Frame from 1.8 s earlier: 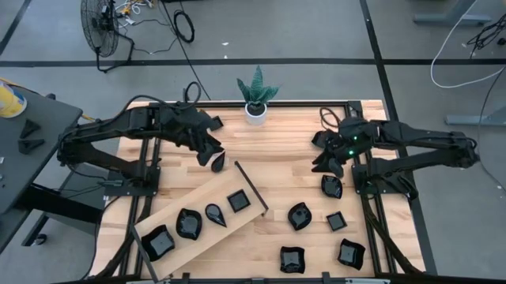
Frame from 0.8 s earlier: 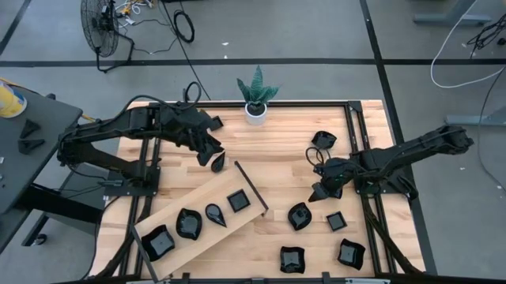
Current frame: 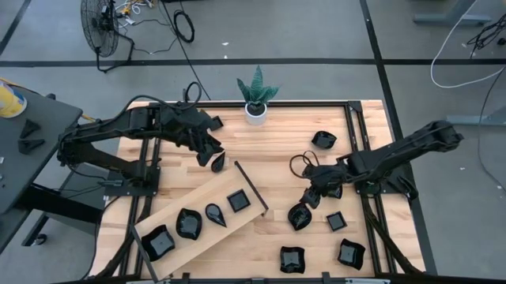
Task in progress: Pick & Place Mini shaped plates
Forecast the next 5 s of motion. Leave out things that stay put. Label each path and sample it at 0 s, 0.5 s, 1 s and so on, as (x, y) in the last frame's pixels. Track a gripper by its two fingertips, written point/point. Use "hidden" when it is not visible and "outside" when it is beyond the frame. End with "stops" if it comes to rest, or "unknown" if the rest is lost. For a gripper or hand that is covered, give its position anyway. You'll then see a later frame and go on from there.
black leaf-shaped plate: (300, 216) (300, 216) (300, 216) (300, 216) (300, 216) (300, 216) (299, 216) (299, 217) (296, 212) (285, 190) (271, 171)
robot's right gripper: (300, 202)/(304, 196) (303, 193)/(309, 188) (303, 192)/(308, 185) (300, 195)/(304, 187) (301, 203)/(304, 195) (302, 207)/(304, 199) (302, 205)/(303, 201) (302, 204)/(302, 203) (302, 205)/(302, 205) (298, 187)/(298, 187) (282, 158)/(282, 158)

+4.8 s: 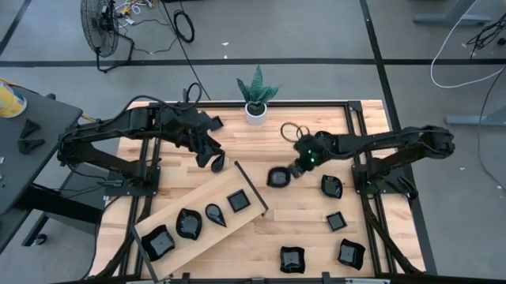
black leaf-shaped plate: (278, 177) (259, 162) (240, 147) (231, 144) stops
robot's left gripper: (221, 146)/(223, 152) (221, 146)/(223, 152) (221, 146)/(223, 152) (221, 146)/(223, 152) (221, 145)/(223, 151) (221, 145)/(223, 151) (220, 137)/(224, 142) (213, 121)/(221, 125) (199, 139)/(208, 146) (203, 152)/(212, 156) (207, 159)/(216, 161)
robot's right gripper: (290, 170)/(290, 170) (274, 149)/(274, 149) (253, 142)/(253, 142) (243, 144)/(243, 144) (243, 145)/(243, 145) (242, 146)/(245, 146) (238, 141)/(245, 141) (257, 127)/(262, 122) (268, 116)/(273, 110) (268, 117)/(274, 112) (270, 120)/(276, 115)

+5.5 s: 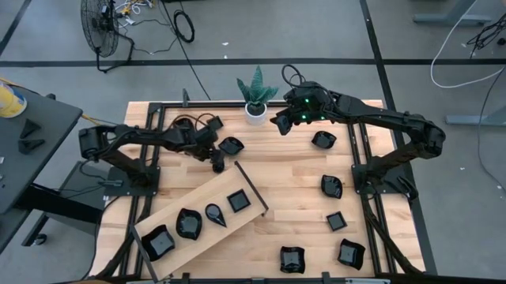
black teardrop-shaped plate: (218, 163) (219, 163) (219, 163) (219, 163) (213, 161) (214, 162) (214, 168) (209, 192) (213, 213) stops
robot's left gripper: (212, 158)/(221, 160) (214, 160)/(221, 163) (217, 162)/(218, 163) (217, 164)/(217, 164) (210, 161)/(210, 161) (215, 147)/(215, 147) (217, 161)/(217, 161) (211, 190)/(211, 190) (221, 212)/(221, 212) stops

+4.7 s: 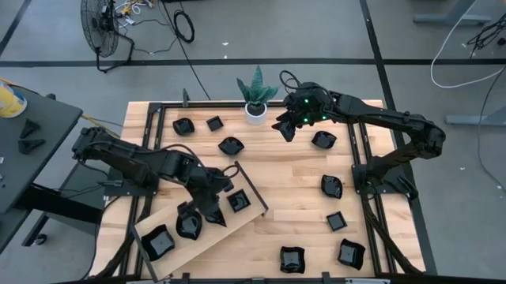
robot's left gripper: (218, 213)/(218, 213) (220, 210)/(219, 210) (221, 209)/(218, 210) (230, 190)/(227, 193) (230, 143)/(229, 147) (218, 122)/(221, 132) (219, 126)/(225, 135) (222, 129)/(228, 137) (222, 138)/(228, 146) stops

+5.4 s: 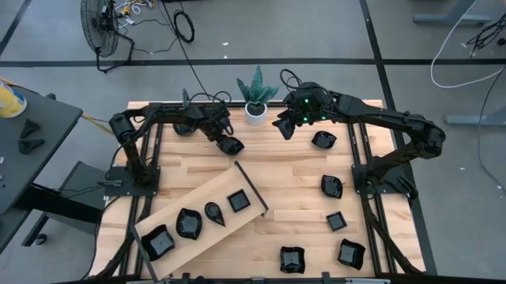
black leaf-shaped plate: (231, 146) (231, 146) (231, 147) (229, 145) (224, 147) (217, 157) (210, 167) (204, 182) (197, 203) (192, 214) (191, 217)
robot's left gripper: (223, 141)/(228, 145) (226, 140)/(228, 142) (227, 141)/(227, 142) (225, 140)/(225, 140) (223, 129)/(223, 129) (217, 116)/(217, 116) (215, 136)/(215, 136) (206, 173)/(206, 173) (199, 194)/(199, 194) (196, 204)/(196, 204) (197, 205)/(197, 205)
robot's right gripper: (273, 124)/(278, 117) (273, 124)/(278, 117) (273, 124)/(278, 117) (273, 124)/(278, 117) (273, 124)/(278, 117) (273, 124)/(278, 117) (274, 129)/(277, 124) (281, 131)/(282, 131) (284, 142)/(284, 141) stops

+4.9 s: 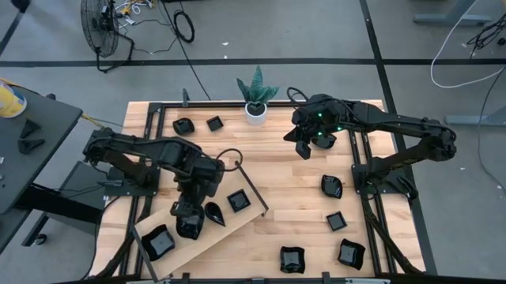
robot's left gripper: (196, 206)/(196, 206) (196, 208)/(196, 208) (195, 210)/(195, 210) (195, 210)/(195, 210) (192, 197)/(192, 197) (195, 202)/(195, 202) (190, 212)/(190, 212) (191, 211)/(190, 212) (192, 209)/(189, 214) (197, 194)/(195, 199) (195, 163)/(196, 172)

